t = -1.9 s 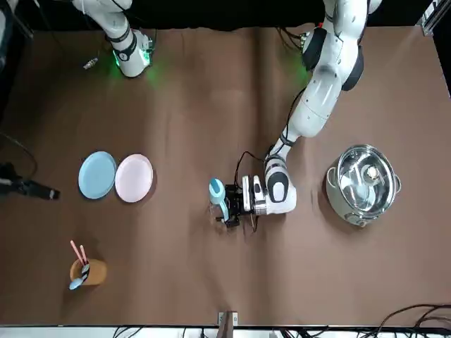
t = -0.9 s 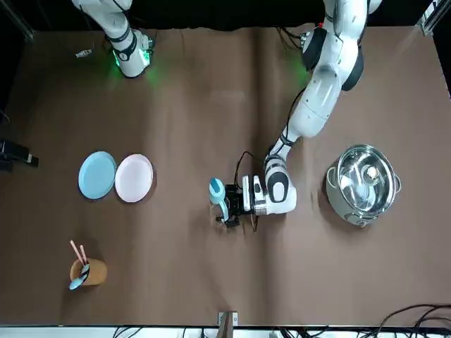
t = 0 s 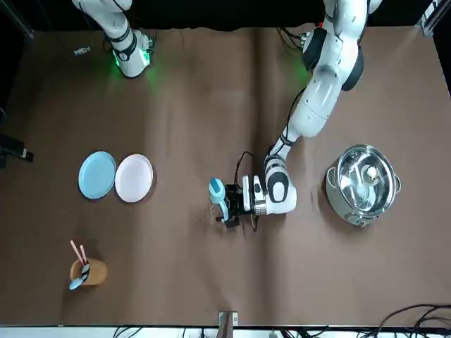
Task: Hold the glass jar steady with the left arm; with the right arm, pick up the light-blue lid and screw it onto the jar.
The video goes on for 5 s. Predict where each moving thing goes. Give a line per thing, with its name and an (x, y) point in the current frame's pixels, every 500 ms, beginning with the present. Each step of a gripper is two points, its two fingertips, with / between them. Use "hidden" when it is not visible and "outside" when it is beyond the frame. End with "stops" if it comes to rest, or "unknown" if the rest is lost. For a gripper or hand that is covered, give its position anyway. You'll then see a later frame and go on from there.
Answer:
glass jar: (217, 206) (217, 206) (219, 205) (224, 206) (229, 208) (238, 206) (231, 208) (233, 209) (235, 211) (236, 213) (237, 214)
light-blue lid: (218, 194) (218, 194) (221, 193) (226, 195) (232, 196) (245, 196) (232, 198) (235, 199) (237, 201) stops
left gripper: (34, 154)/(32, 162) (35, 154)/(33, 162) (35, 154)/(33, 162) (35, 154)/(33, 162) (35, 154)/(33, 161) (35, 154)/(33, 162) (35, 154)/(34, 163) (36, 154)/(35, 162) (37, 154)/(35, 163) (35, 144)/(33, 153) (32, 132)/(29, 140)
right gripper: (215, 198)/(216, 219) (215, 198)/(216, 219) (217, 197)/(217, 218) (222, 199)/(222, 220) (227, 200)/(226, 222) (234, 199)/(233, 221) (231, 198)/(231, 220) (232, 199)/(232, 220) (233, 199)/(233, 221) (235, 201)/(236, 222) (237, 198)/(239, 225)

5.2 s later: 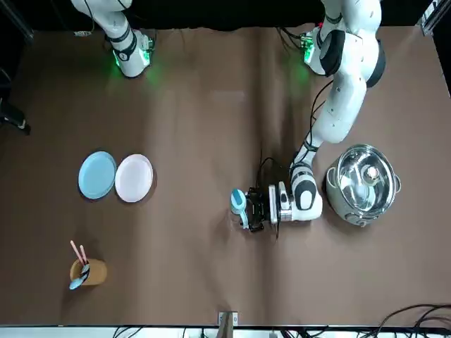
left gripper: (31, 127)/(28, 135) (31, 128)/(29, 136) (32, 129)/(30, 137) (36, 129)/(33, 138) (36, 130)/(34, 138) (36, 131)/(33, 139) (35, 132)/(32, 140) (35, 133)/(32, 141) (34, 135)/(31, 143) stops
right gripper: (237, 196)/(240, 227) (254, 204)/(257, 235) (270, 210)/(273, 241) (276, 205)/(282, 235) (284, 194)/(293, 220) (299, 178)/(312, 199) (315, 161)/(331, 179) (334, 141)/(350, 158) (337, 140)/(354, 156) (341, 138)/(358, 154) (344, 144)/(362, 157)

